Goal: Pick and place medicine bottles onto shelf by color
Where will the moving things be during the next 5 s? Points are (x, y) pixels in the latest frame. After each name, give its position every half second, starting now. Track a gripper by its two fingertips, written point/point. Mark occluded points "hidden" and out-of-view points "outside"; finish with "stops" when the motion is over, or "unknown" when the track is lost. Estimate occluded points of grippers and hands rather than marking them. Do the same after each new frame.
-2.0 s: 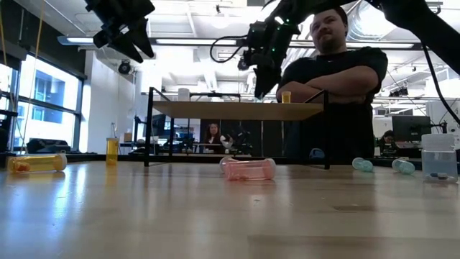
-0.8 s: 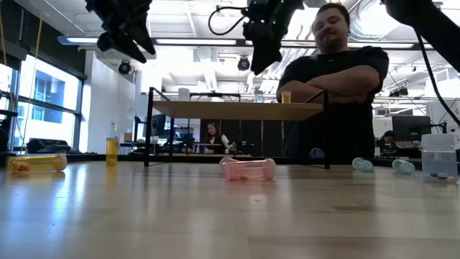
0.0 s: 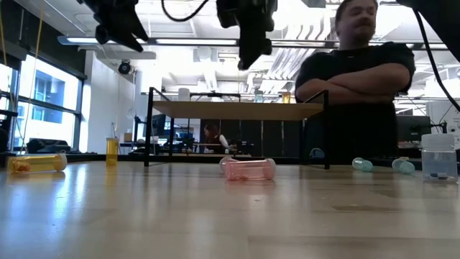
pink pill bottle: (235, 166) (235, 166) (235, 166) (235, 166) (236, 166) (236, 166) (226, 152) (213, 125) (197, 79) (180, 32) (189, 31)
robot's left gripper: (143, 51)/(147, 41) (142, 50)/(146, 41) (135, 55)/(138, 47) (130, 58)/(134, 51) (130, 58)/(134, 51) (130, 59)/(134, 52) (126, 61)/(129, 53) (119, 43)/(116, 30) (134, 27)/(129, 12) (155, 18)/(150, 3) (181, 20)/(177, 6)
robot's right gripper: (244, 59)/(247, 69) (259, 81)/(262, 91) (244, 103)/(256, 112) (229, 130)/(249, 136) (235, 162)/(256, 166) (230, 170)/(250, 175) (238, 173)/(245, 175) (205, 117)/(211, 122) (176, 65)/(180, 73) (181, 35)/(184, 42) (194, 29)/(196, 35)

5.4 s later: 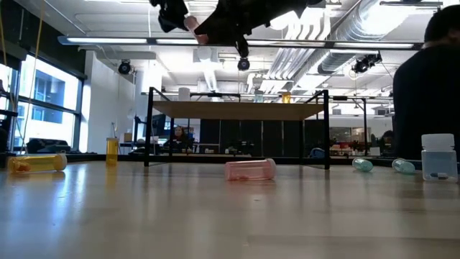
pink pill bottle: (196, 30) (197, 33) (198, 33) (197, 34) (194, 41) (191, 48) (195, 35) (203, 34) (212, 59) (214, 78) (215, 81)
robot's left gripper: (189, 29)/(186, 14) (193, 39)/(191, 24) (194, 33)/(192, 23) (194, 32)/(192, 24) (191, 42)/(191, 36) (188, 49)/(189, 45) (190, 30)/(192, 27) (201, 26)/(204, 22) (212, 57)/(216, 54) (207, 80)/(211, 78) (211, 82)/(214, 80)
robot's right gripper: (197, 34)/(199, 39) (199, 38)/(201, 43) (200, 39)/(201, 44) (199, 39)/(201, 44) (208, 34)/(213, 46) (234, 26)/(239, 37) (245, 39)/(250, 47) (251, 47)/(257, 55) (254, 52)/(260, 60) stops

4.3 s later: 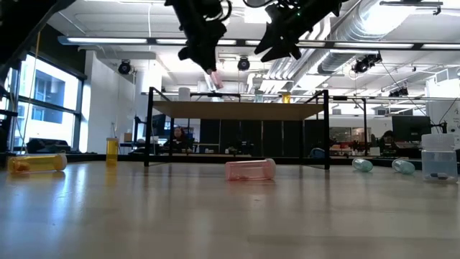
pink pill bottle: (214, 76) (215, 80) (215, 83) (216, 87) (215, 91) (215, 96) (216, 96) hidden hidden hidden hidden
robot's left gripper: (210, 74)/(214, 72) (211, 82)/(214, 80) (211, 82)/(214, 81) (212, 82)/(215, 80) (212, 88)/(215, 87) (213, 92)/(216, 91) (214, 92)/(216, 91) (214, 92)/(217, 91) (208, 93)/(211, 92) stops

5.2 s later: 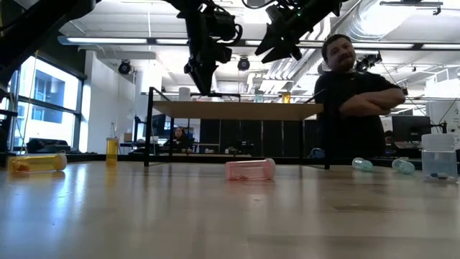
pink pill bottle: hidden hidden hidden hidden hidden hidden hidden hidden hidden (208, 85) (214, 72)
robot's left gripper: (204, 95)/(207, 94) (197, 85)/(200, 83) (190, 60)/(193, 56) (196, 74)/(198, 71) (202, 77)/(207, 75) (208, 83)/(213, 81) (202, 103)/(206, 103) (201, 105)/(205, 105) (203, 105)/(205, 104) (204, 96)/(204, 95) (213, 69)/(212, 70)
robot's right gripper: (256, 55)/(262, 62) (256, 55)/(262, 62) (256, 55)/(262, 62) (256, 55)/(262, 63) (257, 56)/(263, 64) (257, 56)/(263, 64) (257, 56)/(263, 64) (257, 56)/(263, 63) (257, 56)/(263, 63) (255, 51)/(260, 61) (254, 41)/(258, 54)

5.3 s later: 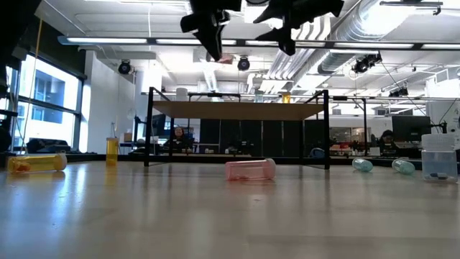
pink pill bottle: (220, 58) (238, 38) (255, 14) hidden hidden hidden (260, 3) (260, 19) (260, 38) (253, 40) (237, 44)
robot's left gripper: (219, 57)/(217, 59) (238, 36)/(235, 39) (255, 13)/(251, 17) outside/(259, 2) outside/(260, 1) outside/(260, 0) outside/(258, 2) outside/(252, 3) (241, 18)/(244, 22) (225, 36)/(229, 35) (212, 49)/(215, 43)
robot's right gripper: (254, 23)/(256, 39) (264, 23)/(266, 41) (269, 0)/(270, 22) outside/(275, 5) outside/(277, 1) outside outside (267, 16)/(269, 24) (265, 40)/(267, 47) (257, 41)/(258, 46) (240, 52)/(241, 56)

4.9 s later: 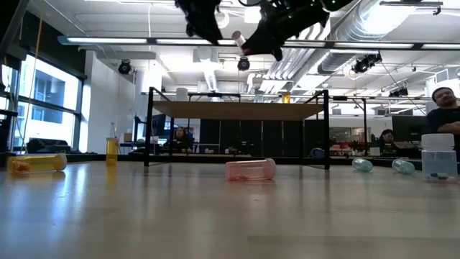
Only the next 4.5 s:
pink pill bottle: (241, 42) (224, 52) (213, 49) (210, 42) (209, 38) (208, 36) (208, 37) (205, 45) (197, 60) (203, 58)
robot's left gripper: (217, 45)/(220, 40) (206, 47)/(206, 37) (208, 41)/(209, 29) (208, 40)/(211, 26) (205, 41)/(208, 27) (206, 38)/(208, 29) (208, 37)/(209, 29) (203, 48)/(205, 42) (194, 58)/(197, 56) (201, 56)/(205, 54)
robot's right gripper: (242, 48)/(244, 52) (227, 59)/(228, 63) (218, 56)/(219, 61) (213, 48)/(215, 54) (212, 38)/(214, 43) (213, 40)/(215, 46) (213, 40)/(215, 46) (214, 41)/(218, 53) (234, 42)/(240, 52) (254, 54)/(260, 62)

